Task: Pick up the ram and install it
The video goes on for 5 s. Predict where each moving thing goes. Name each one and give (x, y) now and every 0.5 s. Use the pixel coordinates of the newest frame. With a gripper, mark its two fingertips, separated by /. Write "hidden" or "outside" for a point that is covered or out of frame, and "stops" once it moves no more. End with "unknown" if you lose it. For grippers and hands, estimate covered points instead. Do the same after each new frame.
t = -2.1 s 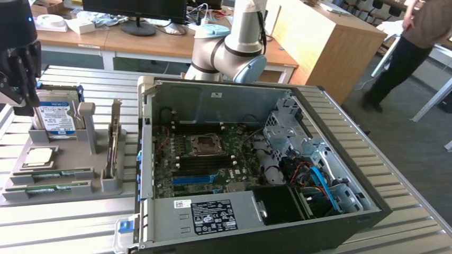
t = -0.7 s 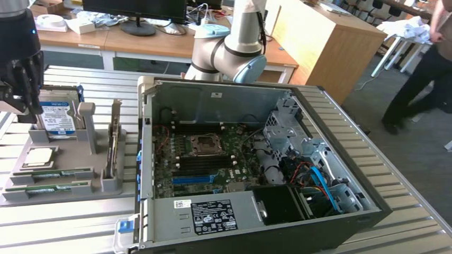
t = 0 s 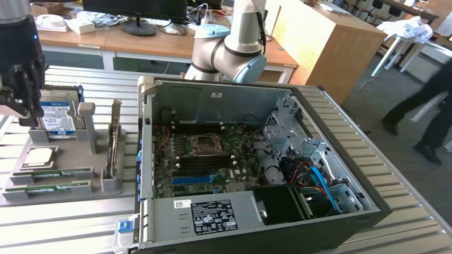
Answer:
gripper: (36, 117)/(31, 125) (37, 119)/(32, 127) (37, 121)/(33, 128) (38, 122)/(33, 130) (39, 124)/(34, 132) (39, 126)/(35, 133) (40, 127)/(35, 135) (40, 129)/(36, 137) (41, 130)/(37, 138) stops

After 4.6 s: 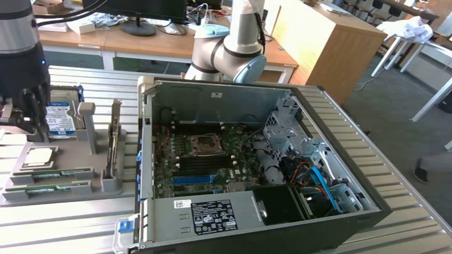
gripper: (42, 132)/(37, 140) (42, 133)/(38, 141) (43, 135)/(38, 143) (43, 137)/(39, 145) (44, 139)/(40, 147) (44, 140)/(40, 147) (44, 140)/(40, 148) (43, 143)/(39, 151) (42, 145)/(38, 153) (41, 147)/(37, 155) (40, 149)/(35, 158)

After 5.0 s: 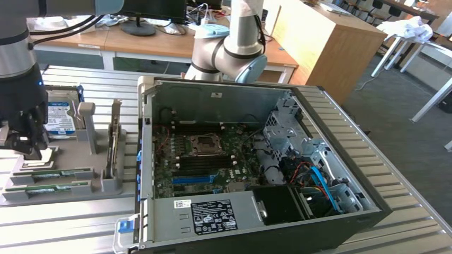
gripper: (40, 149)/(35, 158) (39, 150)/(35, 159) (40, 152)/(36, 160) (41, 154)/(37, 163) (42, 157)/(38, 165) (42, 157)/(38, 166) (41, 158)/(37, 167) (41, 160)/(36, 169) (41, 160)/(36, 169) (41, 162)/(37, 171) (42, 164)/(38, 173)

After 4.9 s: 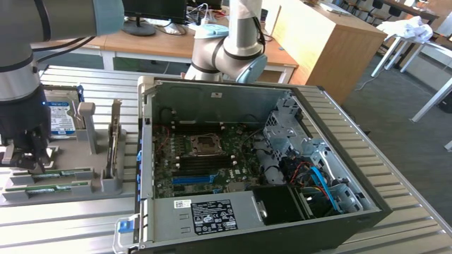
gripper: (42, 163)/(38, 172) (43, 165)/(39, 174) (44, 167)/(40, 176) (44, 168)/(40, 177) (43, 170)/(39, 179) (42, 172)/(38, 181) (42, 172)/(38, 182) (43, 174)/(39, 183) (44, 176)/(40, 185) (45, 178)/(41, 188) (46, 180)/(42, 189)

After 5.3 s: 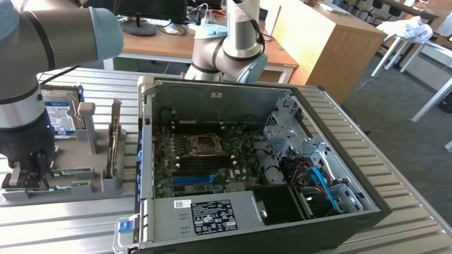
gripper: (46, 180)/(42, 189) (46, 179)/(43, 188) (46, 179)/(43, 188) (46, 179)/(43, 188) (46, 179)/(43, 188) (48, 179)/(45, 188) (51, 179)/(48, 188) (53, 179)/(51, 188) (56, 179)/(54, 188) stops

